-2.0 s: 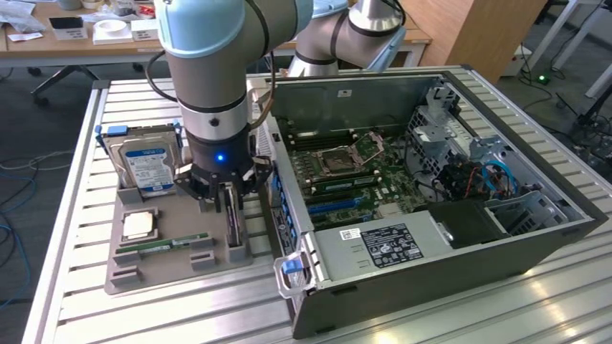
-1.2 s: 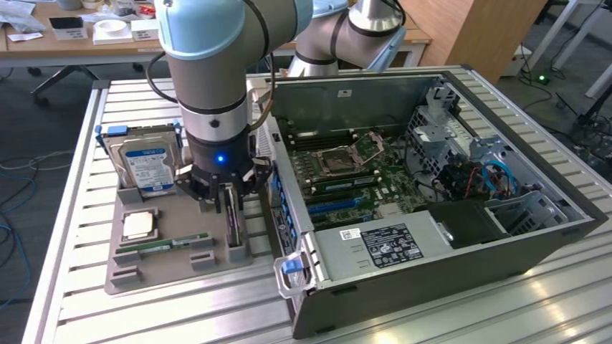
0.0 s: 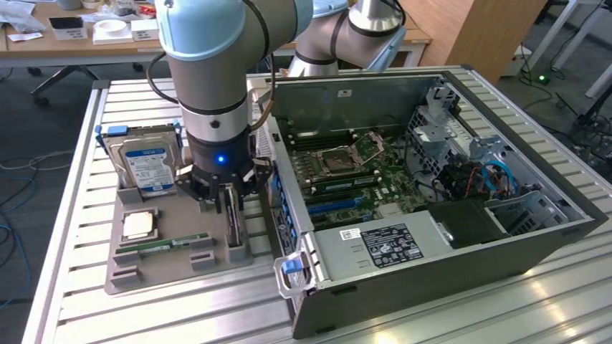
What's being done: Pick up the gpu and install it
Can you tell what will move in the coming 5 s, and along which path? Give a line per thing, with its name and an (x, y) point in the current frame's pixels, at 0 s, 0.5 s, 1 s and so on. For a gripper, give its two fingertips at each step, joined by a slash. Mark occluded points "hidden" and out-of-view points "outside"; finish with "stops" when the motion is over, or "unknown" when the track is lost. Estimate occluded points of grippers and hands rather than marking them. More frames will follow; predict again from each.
gripper: (241, 207)/(221, 210) (241, 207)/(221, 210) (238, 208)/(225, 209) (237, 208)/(226, 209) (237, 208)/(226, 209) (237, 208)/(226, 209) (237, 208)/(226, 209) (237, 208)/(226, 209) (237, 206)/(226, 208) (236, 202)/(226, 203) (236, 196)/(225, 197)

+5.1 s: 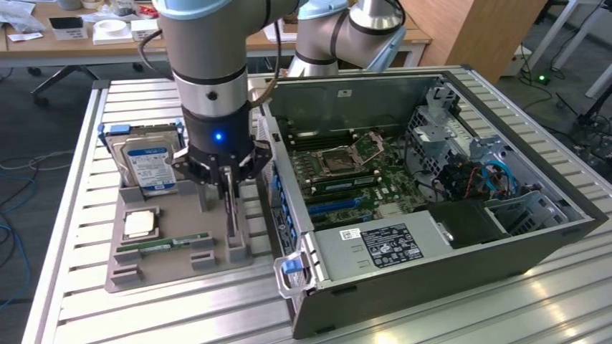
graphics card: (230, 196) (230, 191) (229, 186) (229, 182) (228, 174) (228, 166) (227, 158) (227, 148) (227, 139) (226, 135) (226, 130)
gripper: (236, 195)/(225, 196) (235, 189)/(224, 190) (235, 185)/(223, 186) (234, 180)/(223, 182) (234, 175)/(222, 176) (234, 167)/(222, 169) (233, 158)/(221, 159) (233, 148)/(220, 149) (232, 139)/(219, 140) (232, 131)/(219, 133) (233, 126)/(219, 128)

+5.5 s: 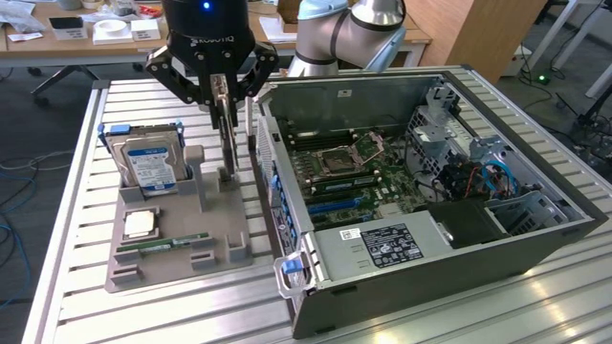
graphics card: (226, 125) (226, 124) (226, 122) (227, 121) (232, 121) (239, 120) (249, 119) (261, 117) (274, 116) (289, 114) (303, 113)
gripper: (233, 126)/(219, 127) (232, 125)/(219, 126) (232, 122)/(218, 123) (232, 122)/(219, 123) (237, 121)/(223, 123) (243, 120)/(230, 122) (253, 120)/(239, 121) (264, 118)/(251, 120) (276, 117)/(264, 119) (290, 116)/(277, 117) (303, 115)/(290, 116)

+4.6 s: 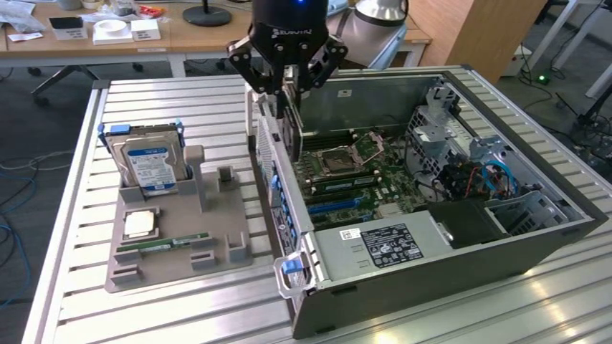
graphics card: (292, 114) (305, 112) (319, 111) (333, 110) (346, 108) (357, 106) (367, 105) (376, 104) (384, 103) (392, 102) (401, 102)
gripper: (292, 116)/(279, 117) (305, 114)/(293, 116) (319, 113)/(307, 114) (333, 112)/(321, 113) (346, 110)/(335, 112) (358, 109)/(346, 110) (369, 108)/(358, 109) (379, 107)/(368, 108) (387, 106)/(376, 107) (395, 105)/(385, 107) (405, 105)/(395, 106)

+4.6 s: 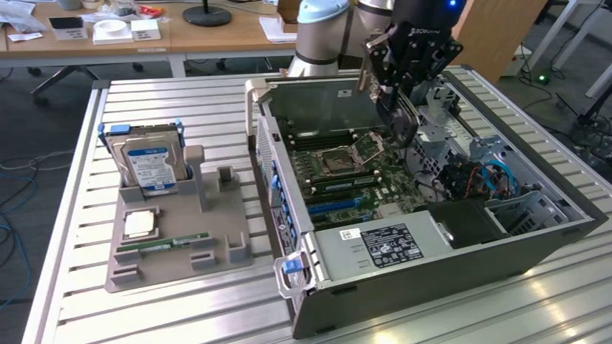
graphics card: (394, 102) (402, 102) (410, 101) (419, 99) (422, 99) (424, 99) (428, 98) (433, 97) (436, 97) stops
gripper: (397, 105)/(387, 106) (407, 105)/(396, 106) (416, 104)/(406, 105) (424, 103)/(414, 104) (426, 103)/(416, 104) (428, 103)/(418, 104) (434, 102)/(425, 103) (440, 102)/(430, 103) (442, 102)/(433, 102) stops

